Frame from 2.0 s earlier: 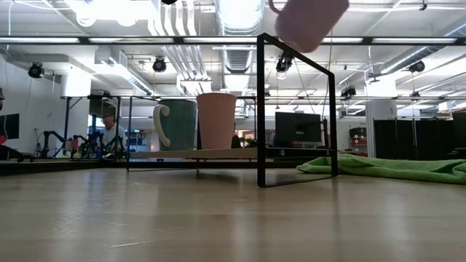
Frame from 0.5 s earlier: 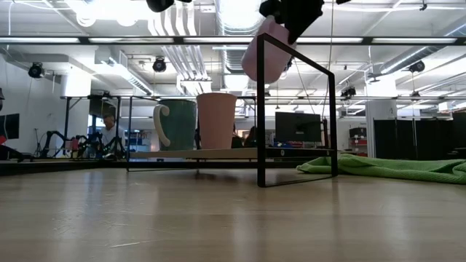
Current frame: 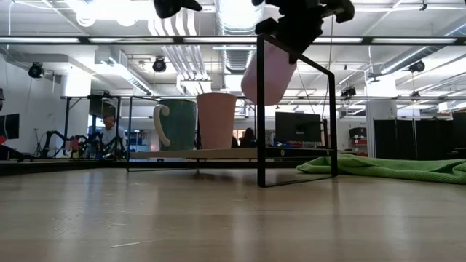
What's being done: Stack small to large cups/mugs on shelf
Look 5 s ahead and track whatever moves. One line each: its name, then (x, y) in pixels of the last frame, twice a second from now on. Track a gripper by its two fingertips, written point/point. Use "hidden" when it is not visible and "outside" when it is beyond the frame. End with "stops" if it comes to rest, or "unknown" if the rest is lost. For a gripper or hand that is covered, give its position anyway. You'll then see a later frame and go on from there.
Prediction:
light pink mug: (269, 72) (269, 93) (270, 103) (268, 103) (266, 101) (268, 112) (266, 119) (265, 121) (269, 120) stops
robot's right gripper: (289, 63)/(289, 63) (287, 82)/(287, 82) (288, 89)/(288, 89) (285, 88)/(285, 88) (285, 86)/(285, 86) (286, 100)/(286, 100) (284, 105)/(284, 105) (277, 104)/(275, 104) (280, 103)/(279, 103) (286, 99)/(284, 99) (288, 100)/(286, 100)

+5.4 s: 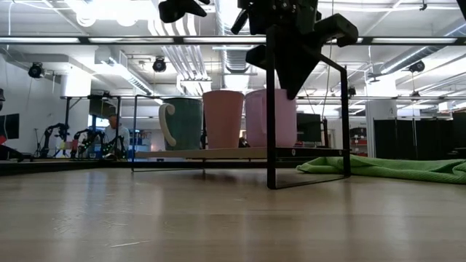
robot's left gripper: (202, 14)/(205, 4) (210, 16)/(212, 6) (246, 33)/(249, 24) (279, 45)/(277, 48) outside outside outside outside outside outside outside
robot's right gripper: (287, 101)/(285, 101) (281, 96)/(280, 96) (285, 86)/(283, 86) (291, 70)/(290, 71) (283, 55)/(283, 56) (262, 7)/(262, 8) (285, 10)/(285, 11) (311, 18)/(311, 19) (366, 33)/(365, 34) (366, 16)/(365, 18) outside

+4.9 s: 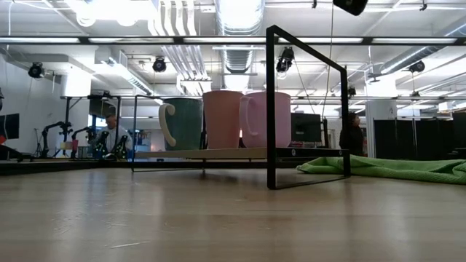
robot's left gripper: outside outside outside (159, 2)/outside (150, 19)/(149, 10) (137, 28)/(135, 18) (128, 46)/(125, 36) (132, 57)/(129, 46) (134, 78)/(132, 68) (130, 79)/(127, 69) (127, 93)/(124, 84)
robot's right gripper: outside outside outside outside (357, 11)/(356, 13) (365, 22)/(364, 24) (367, 34)/(366, 36) (364, 43)/(363, 45) (363, 48)/(362, 50) (363, 65)/(362, 67) (364, 74)/(363, 76)

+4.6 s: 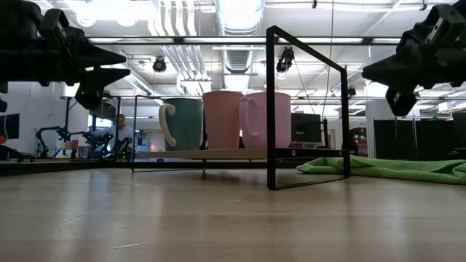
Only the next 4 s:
robot's left gripper: (130, 79)/(127, 69) (126, 96)/(123, 87) (126, 100)/(123, 91) (126, 104)/(124, 96) stops

